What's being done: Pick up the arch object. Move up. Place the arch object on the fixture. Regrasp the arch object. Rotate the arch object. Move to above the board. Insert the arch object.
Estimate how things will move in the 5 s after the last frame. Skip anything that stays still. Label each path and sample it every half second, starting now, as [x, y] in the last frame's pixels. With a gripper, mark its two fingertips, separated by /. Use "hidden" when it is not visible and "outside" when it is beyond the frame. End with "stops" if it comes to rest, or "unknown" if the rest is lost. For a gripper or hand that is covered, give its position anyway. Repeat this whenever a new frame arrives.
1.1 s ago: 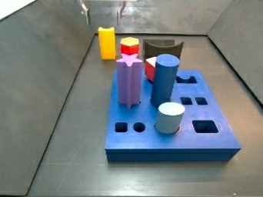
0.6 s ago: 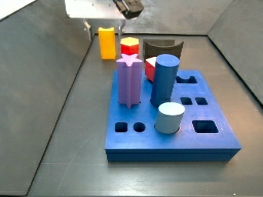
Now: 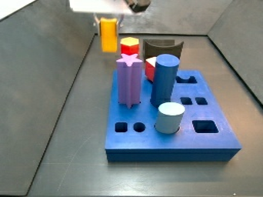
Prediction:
yellow arch block: [109, 35] [112, 17] [116, 6] hidden hidden hidden hidden hidden hidden hidden [159, 2]
gripper: [115, 37]/[104, 36] [120, 17]/[107, 16] outside outside outside outside outside outside outside outside outside

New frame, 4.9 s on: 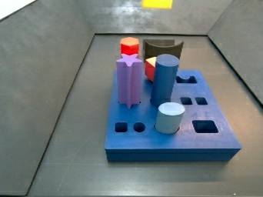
yellow arch block: [157, 2] [164, 2] [175, 4] [182, 17] [183, 25] [186, 33] [189, 42] [192, 51] [195, 57] [194, 61] [189, 68]
gripper: outside outside outside [197, 9]/[176, 10] [194, 29]/[176, 29] [197, 30]/[180, 30] [202, 38]/[185, 38] [201, 56]/[185, 57] [206, 60]/[189, 61] [204, 64]/[188, 65] [198, 69]/[182, 70]

